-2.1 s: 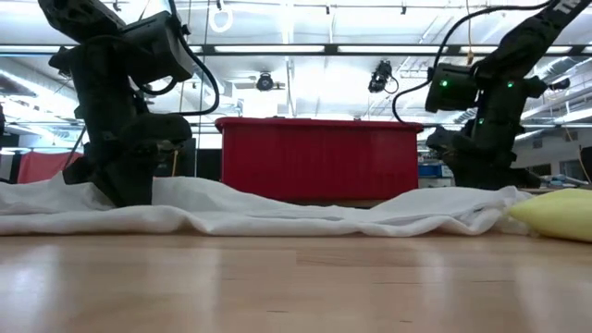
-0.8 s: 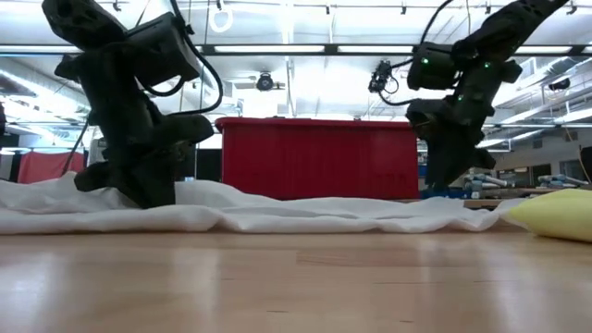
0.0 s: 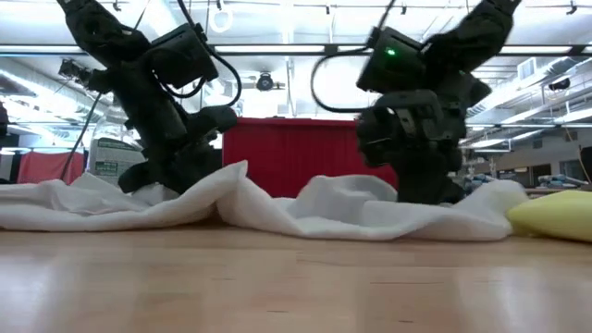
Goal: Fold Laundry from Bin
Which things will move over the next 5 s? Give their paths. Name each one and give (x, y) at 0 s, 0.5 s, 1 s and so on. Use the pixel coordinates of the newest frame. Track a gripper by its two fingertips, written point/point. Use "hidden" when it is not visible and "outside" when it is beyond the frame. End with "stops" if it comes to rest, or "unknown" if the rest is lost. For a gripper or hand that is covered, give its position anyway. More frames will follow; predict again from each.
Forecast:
white button-up shirt: (254, 207) (294, 218) (312, 223) (333, 225) (390, 227) (399, 229) (407, 231) (407, 231) (407, 231) (384, 222) (402, 231)
robot's left gripper: (206, 208)/(211, 205) (221, 200)/(225, 197) (197, 204)/(200, 200) (178, 239)/(179, 238) (215, 248)/(216, 247) (130, 245)/(130, 244) (186, 233)/(186, 233) (188, 207)/(189, 207) (184, 165)/(194, 158) (160, 160)/(175, 151) (124, 209)/(143, 197)
robot's right gripper: (405, 230)/(405, 230) (348, 227)/(349, 227) (372, 170)/(372, 171) (453, 232)/(453, 232) (386, 141)/(386, 142) (349, 226)/(349, 226) (368, 195)/(368, 195) (512, 158)/(512, 159) outside (531, 232)/(531, 232) outside

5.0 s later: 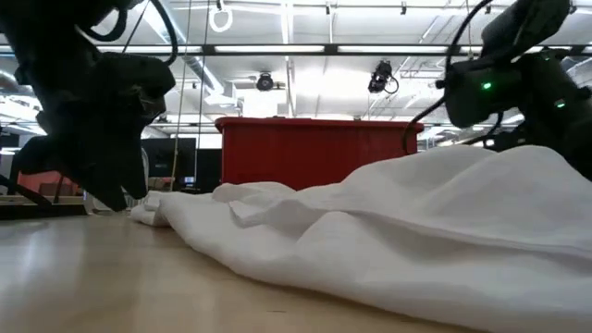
white button-up shirt: (402, 231) (402, 231) (404, 234) (410, 246) (389, 252) (333, 254) (321, 254) stops
robot's left gripper: (124, 209)/(143, 197) (157, 195)/(176, 178) (191, 223)/(209, 211) (205, 232)/(223, 220) (152, 222)/(168, 214) (179, 217)/(192, 215) (184, 211)/(195, 205) (208, 144)/(216, 126) (230, 124)/(233, 94) (262, 31)/outside outside
robot's right gripper: outside (499, 154)/(499, 154) (478, 247)/(478, 247) outside (355, 159)/(355, 159) (326, 225)/(326, 225) (314, 174)/(316, 177) (311, 98)/(311, 111) (348, 23)/(332, 45) outside/(312, 8) outside/(392, 4)

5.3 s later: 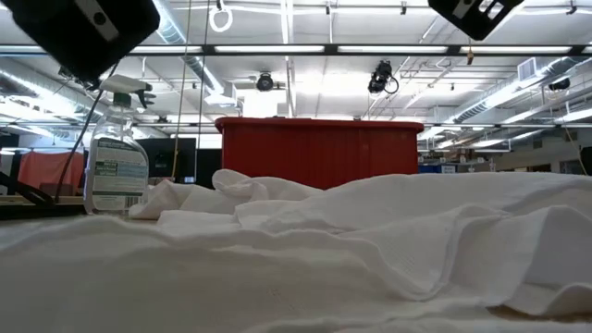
white button-up shirt: (319, 254) (319, 254) (319, 254) (319, 254) (323, 257) (305, 185) (287, 176) (271, 188) (254, 200) (249, 209) (248, 211)
robot's left gripper: outside outside outside (153, 129)/outside (181, 289)/outside (132, 265)/(126, 265) outside (157, 150)/(157, 150) (182, 168)/(188, 167) (157, 163)/(173, 165) (146, 140)/(145, 130)
robot's right gripper: outside outside/(443, 43) (533, 18)/(474, 92) outside/(558, 203) outside/(590, 272) outside outside (304, 111)/(304, 111) (300, 138)/(300, 138) (283, 173)/(287, 178) (282, 131)/(281, 150)

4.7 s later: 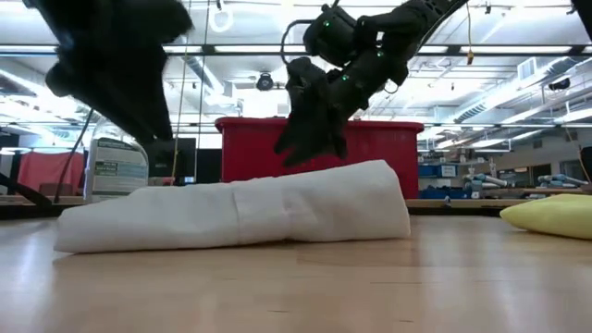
white button-up shirt: (248, 211) (248, 211) (241, 213) (234, 215) (227, 216) (287, 171) (296, 166) (296, 166) (296, 166) (296, 166) (296, 178)
robot's left gripper: (151, 147)/(168, 145) (128, 168)/(114, 162) (140, 232)/(125, 250) (132, 248)/(126, 257) (69, 225)/(69, 225) outside outside (125, 136)/(124, 129) (223, 152)/(229, 142) (199, 170)/(208, 160) (193, 174)/(203, 163)
robot's right gripper: (274, 150)/(284, 163) (324, 141)/(308, 152) (358, 192)/(343, 186) (382, 241)/(362, 232) (411, 236)/(409, 237) outside outside/(420, 82) (298, 127)/(310, 141) (298, 152)/(301, 163) (277, 177)/(278, 187) (247, 148)/(247, 149)

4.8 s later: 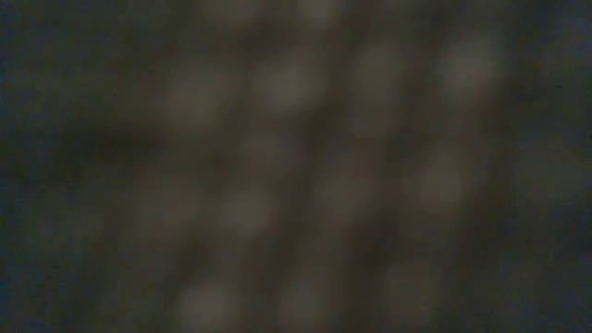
white button-up shirt: (296, 166) (296, 194) (296, 190) (296, 190) (296, 190) (295, 193) (290, 212) (287, 227) stops
robot's left gripper: (195, 172)/(205, 162) (194, 173)/(206, 161) (220, 158)/(233, 143) (208, 205)/(209, 202) (206, 191)/(206, 191) (176, 193)/(177, 192) (168, 199)/(174, 188) (168, 193)/(176, 181) (178, 129)/(183, 116) (199, 103)/(207, 78) (139, 63)/(123, 11)
robot's right gripper: (268, 167)/(268, 168) (258, 162)/(261, 166) (279, 172)/(292, 186) (277, 174)/(285, 182) (279, 178)/(279, 178) (281, 174)/(283, 176) (293, 214)/(294, 215) (275, 173)/(278, 176) (270, 130)/(271, 133) (252, 58)/(251, 64) (279, 66)/(277, 83)

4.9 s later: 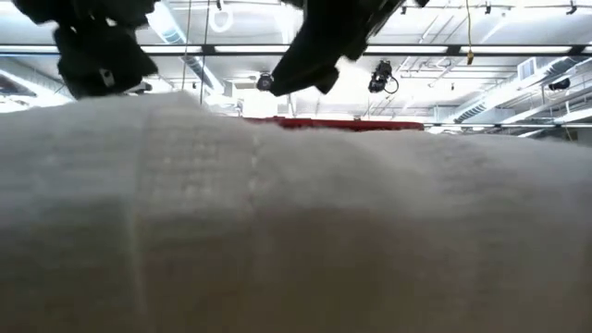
white button-up shirt: (287, 227) (287, 227) (287, 227) (287, 233) (289, 237) (283, 191) (250, 156) (194, 162) (213, 187) (232, 195) (238, 191)
robot's left gripper: (155, 74)/(147, 31) outside outside outside outside outside outside (97, 59)/(97, 59) (167, 139)/(167, 139) (193, 161)/(202, 162) (203, 148)/(220, 143)
robot's right gripper: (276, 77)/(274, 90) outside/(328, 62) outside/(450, 49) outside/(471, 132) outside/(487, 181) (563, 181)/(542, 186) outside (308, 83)/(308, 83) (305, 143)/(305, 143) (315, 178)/(319, 179) (319, 174)/(327, 176)

